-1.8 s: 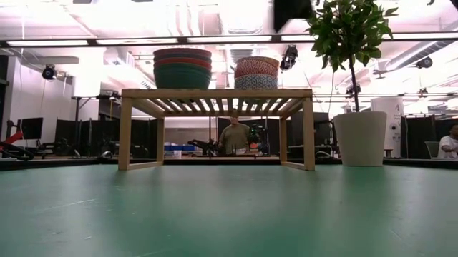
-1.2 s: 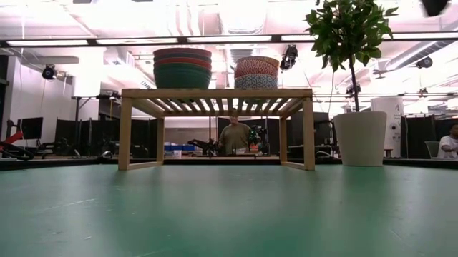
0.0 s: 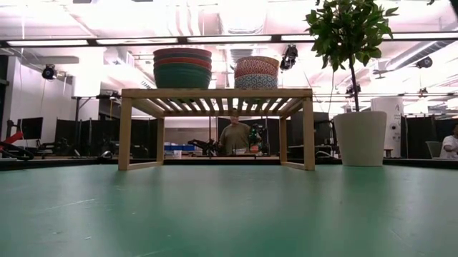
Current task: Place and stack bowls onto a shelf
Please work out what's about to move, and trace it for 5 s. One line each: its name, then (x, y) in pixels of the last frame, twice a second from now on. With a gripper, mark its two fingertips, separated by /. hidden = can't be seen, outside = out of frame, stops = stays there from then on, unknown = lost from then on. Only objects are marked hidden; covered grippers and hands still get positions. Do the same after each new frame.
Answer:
dark blue patterned bowl: hidden hidden hidden hidden hidden hidden hidden (250, 17) (253, 35) (255, 58) (256, 60)
robot's right gripper: outside outside outside outside outside outside (285, 18)/(285, 18) (260, 14)/(260, 15) (276, 47)/(276, 47) (273, 56)/(273, 57) (272, 56)/(273, 57)

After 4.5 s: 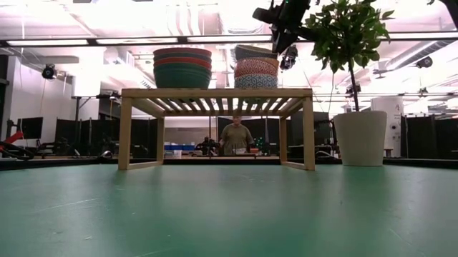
robot's left gripper: outside outside outside outside outside outside (125, 5)/outside (112, 12)/(106, 7) (95, 21)/(88, 17) (100, 43)/(94, 39) (113, 86)/(114, 84)
robot's right gripper: (273, 56)/(273, 57) (272, 56)/(273, 57) (271, 56)/(274, 57) (263, 46)/(271, 49) (239, 16)/(242, 17) outside/(231, 0) (294, 34)/(294, 35) (338, 39)/(338, 39) (354, 38)/(353, 39) (362, 54)/(361, 54) (365, 36)/(365, 37)

